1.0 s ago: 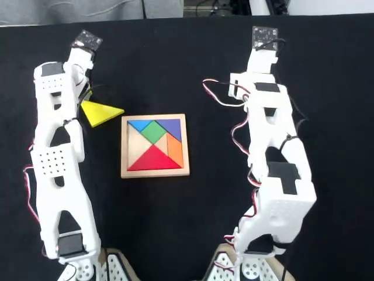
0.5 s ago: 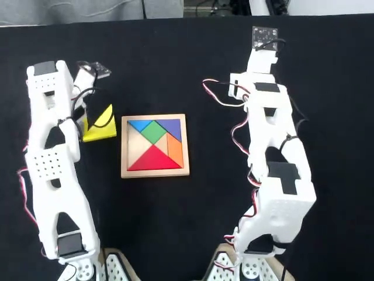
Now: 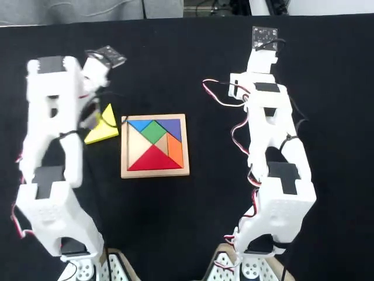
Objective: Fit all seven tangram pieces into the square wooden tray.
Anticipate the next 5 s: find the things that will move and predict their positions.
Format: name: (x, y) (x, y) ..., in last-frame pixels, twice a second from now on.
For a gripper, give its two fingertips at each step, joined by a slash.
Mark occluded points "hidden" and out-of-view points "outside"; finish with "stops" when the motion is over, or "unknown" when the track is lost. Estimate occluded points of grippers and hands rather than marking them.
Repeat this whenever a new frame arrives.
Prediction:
large yellow triangle piece: (104, 127) (104, 127) (104, 127) (104, 127) (103, 127) (101, 127) (99, 128) (115, 135) (132, 141) (136, 144) (137, 145)
left gripper: (92, 129)/(82, 125) (113, 137)/(95, 125) (119, 135)/(94, 123) (120, 138)/(93, 124) (119, 139)/(93, 124) (116, 138)/(93, 124) (114, 138)/(93, 124) (133, 141)/(110, 129) (151, 143)/(126, 135) (153, 145)/(127, 137) (150, 146)/(125, 137)

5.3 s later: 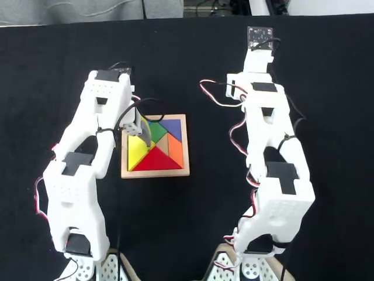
left gripper: (149, 147)/(124, 138) (129, 116)/(113, 113) (110, 85)/(103, 88) (82, 70)/(82, 78) (24, 123)/(24, 127) (30, 149)/(27, 150) (68, 148)/(64, 148) (82, 153)/(77, 153) (85, 166)/(81, 165) (84, 173)/(80, 173) (82, 174)/(78, 173)
right gripper: (252, 102)/(259, 103) (254, 97)/(261, 97) (257, 91)/(264, 92) (263, 92)/(270, 92) (284, 118)/(291, 118) (272, 144)/(278, 143) (246, 144)/(252, 142) (237, 148)/(242, 146) (235, 172)/(240, 170) (240, 189)/(245, 187) (240, 189)/(245, 187)

